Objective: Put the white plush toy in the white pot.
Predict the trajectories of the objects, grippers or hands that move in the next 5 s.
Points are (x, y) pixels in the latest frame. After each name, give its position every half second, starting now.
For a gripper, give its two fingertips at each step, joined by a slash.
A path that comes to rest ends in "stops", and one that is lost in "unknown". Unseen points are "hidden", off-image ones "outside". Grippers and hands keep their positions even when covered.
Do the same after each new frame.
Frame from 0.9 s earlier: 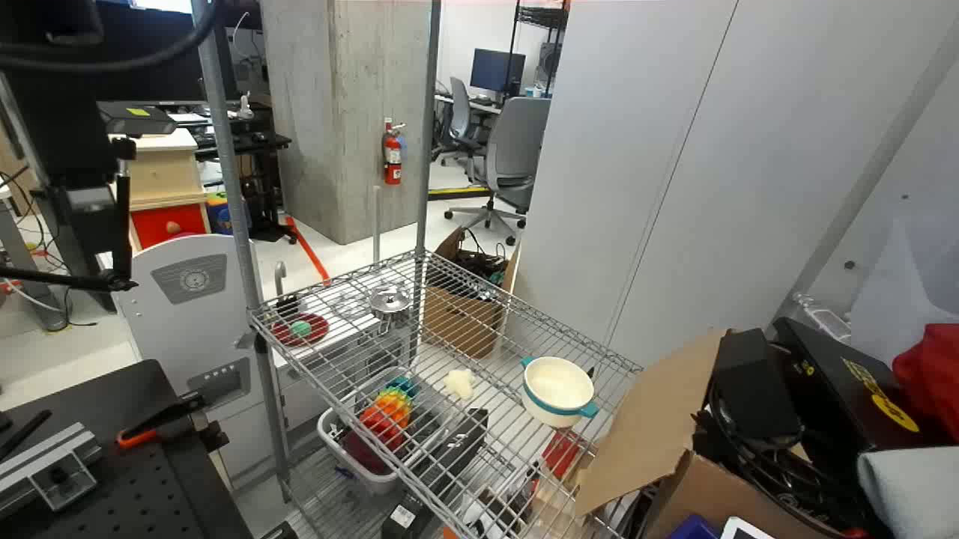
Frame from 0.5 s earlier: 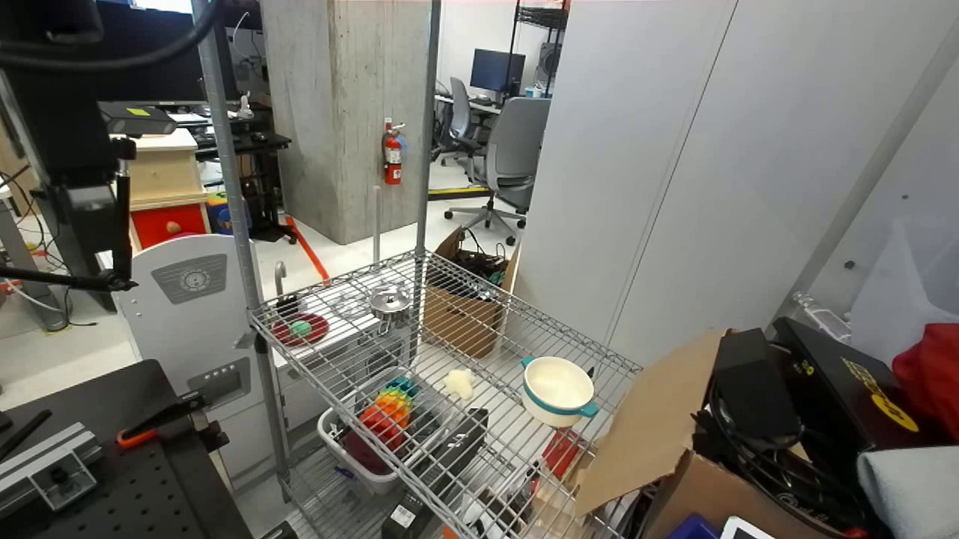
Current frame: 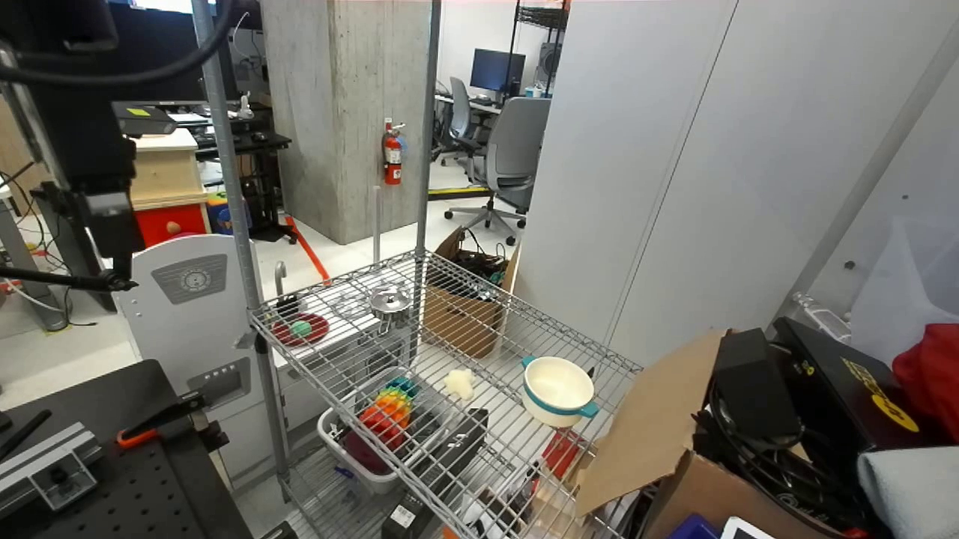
white plush toy: (458, 383) (458, 383) (458, 383) (458, 383) (458, 383) (458, 383) (464, 380) (501, 357) (539, 334) (545, 352) (550, 370)
gripper: (126, 251)/(100, 226) (329, 327)/(291, 291) (425, 350)/(395, 312) (480, 367)/(454, 331) (472, 374)/(450, 343) (466, 391)/(446, 360) (466, 395)/(455, 376) (479, 368)/(477, 365) (542, 336)/(541, 334) (554, 376)/(552, 373) (551, 379)/(550, 377)

